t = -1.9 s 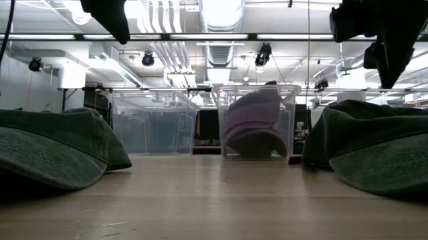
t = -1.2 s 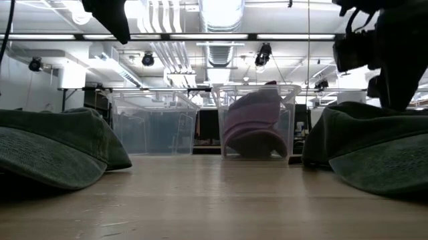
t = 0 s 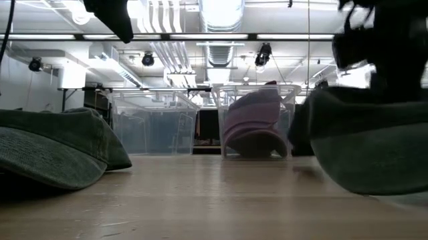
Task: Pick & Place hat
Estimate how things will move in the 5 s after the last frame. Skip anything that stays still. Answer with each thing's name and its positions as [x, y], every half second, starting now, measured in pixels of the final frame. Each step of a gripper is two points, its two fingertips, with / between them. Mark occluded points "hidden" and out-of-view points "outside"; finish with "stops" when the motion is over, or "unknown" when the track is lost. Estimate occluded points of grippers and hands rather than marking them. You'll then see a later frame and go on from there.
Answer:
dark green baseball cap: [372, 138] [314, 81] [256, 23] [223, 13] [197, 15] [182, 15] [173, 13] [175, 15] [180, 16] [182, 16] [170, 18]
robot's left gripper: [127, 37]/[130, 33] [137, 32]/[139, 28] outside outside outside outside outside outside outside outside outside
robot's right gripper: [399, 114]/[399, 114] outside outside outside outside outside outside outside outside outside outside

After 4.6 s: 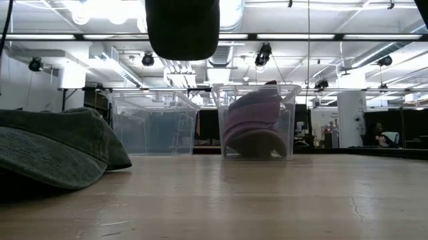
dark green baseball cap: [183, 17] [167, 18] [165, 37] [164, 55] [163, 78] [162, 108] [160, 117] [160, 120] [160, 121] stops
robot's left gripper: outside outside outside [169, 9]/[169, 9] [168, 38]/[168, 38] [167, 66]/[167, 66] [162, 80]/[162, 80] [157, 96]/[157, 96] [156, 88]/[160, 89] [170, 66]/[174, 63] [161, 122]/[166, 122]

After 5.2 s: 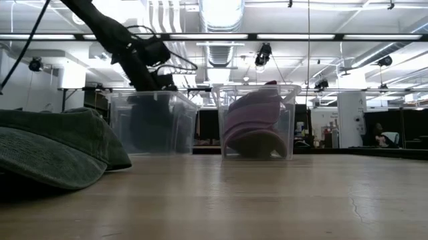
robot's left gripper: [164, 117]/[170, 116] [165, 57]/[170, 54] outside outside [124, 9]/outside [55, 30]/[58, 18] [39, 55]/[46, 46] [39, 63]/[46, 55] [44, 76]/[50, 71] [46, 85]/[52, 80] [36, 107]/[42, 102]

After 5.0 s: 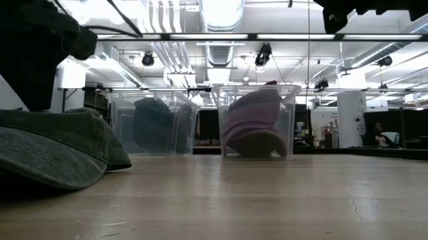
dark green baseball cap: [53, 149] [51, 149] [46, 150] [48, 145] [75, 90] [129, 14] [156, 6] [171, 2] [175, 35] [167, 66] [161, 68]
robot's left gripper: [36, 107]/[42, 102] [25, 149]/[30, 145] [0, 172]/[2, 171] [28, 123]/[29, 123] [81, 20]/[81, 19] outside outside outside outside [163, 30]/[163, 30] [156, 34]/[156, 34]

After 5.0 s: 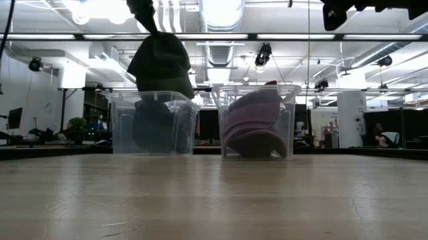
dark green baseball cap: [161, 68] [156, 64] [154, 82] [159, 111] [156, 122] stops
robot's left gripper: [156, 34]/[156, 34] [151, 25]/[151, 25] [155, 40]/[155, 40] [163, 74]/[163, 73] [163, 101]/[163, 102] [162, 109]/[163, 110] [166, 97]/[167, 99] [153, 84]/[157, 91] [160, 83]/[165, 87] [156, 62]/[162, 66] [155, 48]/[161, 46]

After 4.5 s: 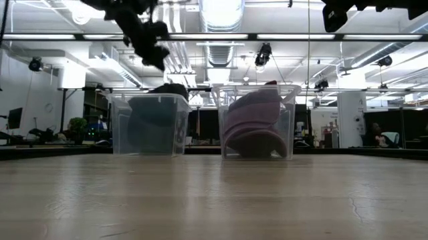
dark green baseball cap: [157, 125] [157, 125] [157, 125] [157, 125] [158, 125] [158, 125] [165, 125] [174, 124] [178, 124] stops
dark green baseball cap: [156, 120] [156, 120] [156, 120] [156, 120] [157, 119] [157, 119] [164, 118] [173, 117] [177, 116] stops
clear plastic bin: [150, 124] [150, 124] [150, 124] [150, 124] [150, 123] [150, 123] [156, 123] [165, 121] [169, 121] stops
robot's left gripper: [156, 62]/[162, 66] [155, 48]/[161, 46] [132, 71]/[141, 72] [136, 102]/[146, 99] [142, 111]/[152, 107] [139, 110]/[149, 106] [145, 114]/[155, 108] [154, 114]/[164, 107] [156, 114]/[167, 107] [148, 99]/[159, 92] [117, 107]/[131, 102]

